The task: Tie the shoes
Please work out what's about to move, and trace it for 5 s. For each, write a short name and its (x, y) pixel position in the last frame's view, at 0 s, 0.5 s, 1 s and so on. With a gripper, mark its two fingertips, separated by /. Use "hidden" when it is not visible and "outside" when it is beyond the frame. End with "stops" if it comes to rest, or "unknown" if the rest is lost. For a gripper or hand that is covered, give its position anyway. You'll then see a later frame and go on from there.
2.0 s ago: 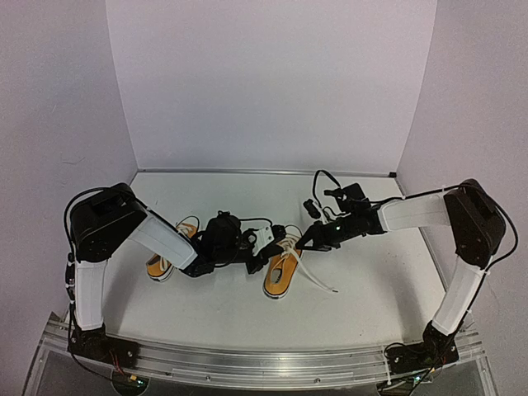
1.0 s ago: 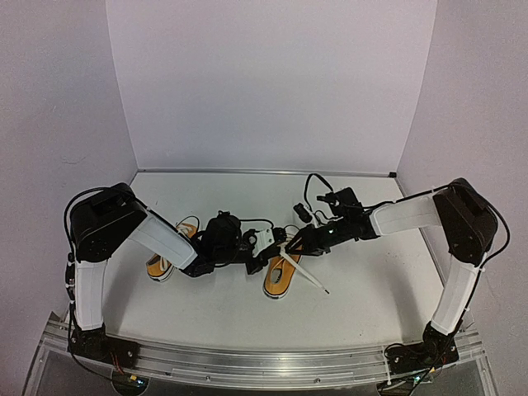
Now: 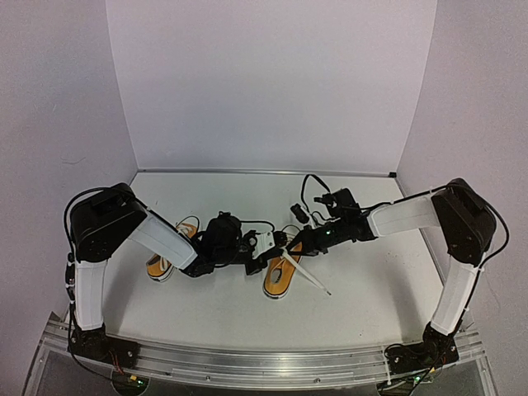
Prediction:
left gripper: (284, 252)/(284, 250) (278, 256)/(276, 248) (273, 256)/(270, 245) (278, 249)/(274, 241) (276, 249)/(273, 244) (270, 250)/(270, 248) (270, 248)/(269, 245) (270, 250)/(269, 247) (282, 259)/(281, 255) (297, 257)/(295, 253) (295, 261)/(293, 250)
right gripper: (290, 253)/(286, 248) (288, 249)/(287, 245) (287, 246)/(287, 244) (287, 246)/(287, 243) (290, 248)/(290, 246) (297, 250)/(297, 248) (312, 254)/(312, 251) (315, 254)/(315, 251) (303, 239)/(303, 237) (278, 229)/(278, 226) (276, 238)/(276, 222)

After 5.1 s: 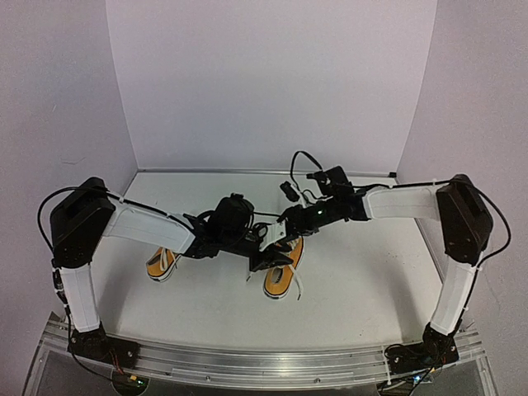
left gripper: (294, 262)/(292, 249) (273, 238)/(268, 222) (278, 238)/(271, 225) (282, 233)/(275, 219) (287, 238)/(281, 226) (287, 237)/(285, 233) (285, 229)/(276, 219) (285, 238)/(285, 236) (275, 234)/(275, 232) (272, 237)/(272, 234) (271, 240)/(271, 237)
right gripper: (277, 240)/(276, 221) (296, 224)/(296, 220) (275, 262)/(275, 258) (264, 262)/(264, 259) (276, 264)/(276, 260) (288, 263)/(288, 260) (291, 263)/(291, 260) (291, 263)/(291, 260) (304, 256)/(304, 253) (311, 256)/(311, 254) (313, 258)/(313, 256)

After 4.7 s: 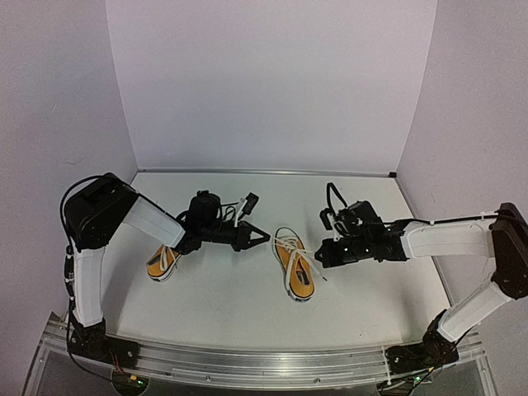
right gripper: (314, 257)/(314, 255) (310, 257)/(310, 254) (302, 252)/(302, 250) (301, 253)/(301, 251) (309, 255)/(309, 252) (313, 255)/(313, 253) (312, 257)/(312, 254) (310, 259)/(310, 256) (301, 257)/(301, 254) (294, 253)/(294, 250) (294, 265)/(294, 262)

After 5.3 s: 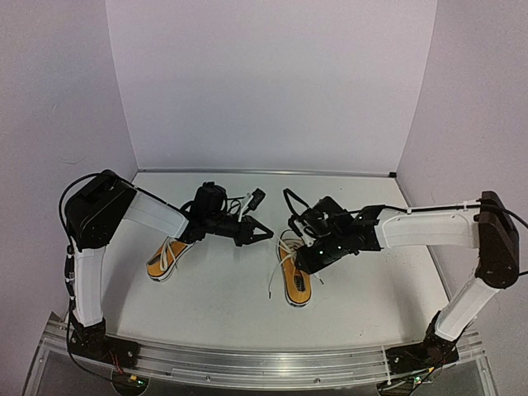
left gripper: (274, 235)/(274, 233) (274, 235)/(274, 233) (275, 237)/(275, 234) (275, 236)/(275, 233) (275, 235)/(275, 233) (275, 235)/(274, 230) (280, 237)/(278, 226) (288, 248)/(291, 234) (285, 253)/(290, 241) (285, 251)/(290, 239) (286, 240)/(290, 227)
right gripper: (295, 267)/(295, 265) (300, 265)/(300, 262) (303, 266)/(303, 264) (308, 272)/(308, 269) (305, 269)/(305, 266) (301, 257)/(301, 254) (308, 249)/(308, 246) (304, 259)/(304, 256) (303, 262)/(303, 260) stops

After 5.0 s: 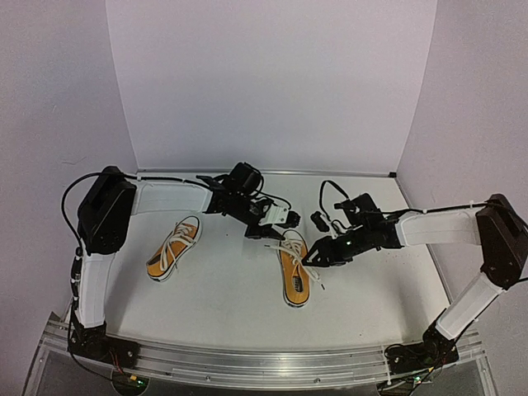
left gripper: (285, 239)/(290, 227) (292, 246)/(296, 235) (290, 249)/(294, 242) (287, 251)/(290, 247) (283, 243)/(285, 239) (278, 233)/(278, 230) (270, 222)/(270, 219) (262, 211)/(261, 208) (260, 230)/(259, 228) (259, 247)/(258, 244) (264, 247)/(264, 244)
right gripper: (302, 264)/(302, 262) (302, 266)/(302, 263) (304, 267)/(304, 264) (306, 268)/(306, 266) (306, 269)/(306, 266) (308, 259)/(308, 256) (312, 239)/(312, 236) (316, 224)/(316, 221) (308, 247)/(308, 244) (300, 266)/(300, 262) (299, 258)/(299, 255)

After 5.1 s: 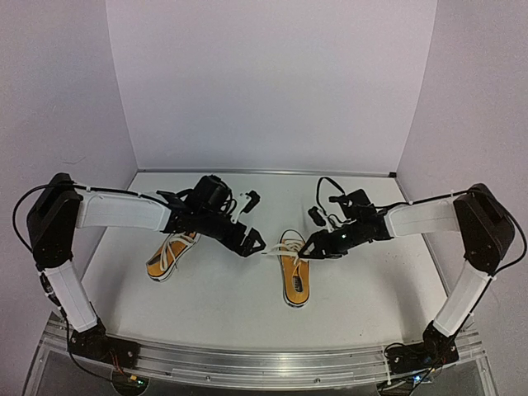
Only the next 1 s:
left gripper: (266, 247)/(266, 244) (239, 203)/(238, 200) (214, 248)/(214, 246)
right gripper: (299, 257)/(299, 253) (318, 212)/(318, 209) (331, 261)/(331, 258)

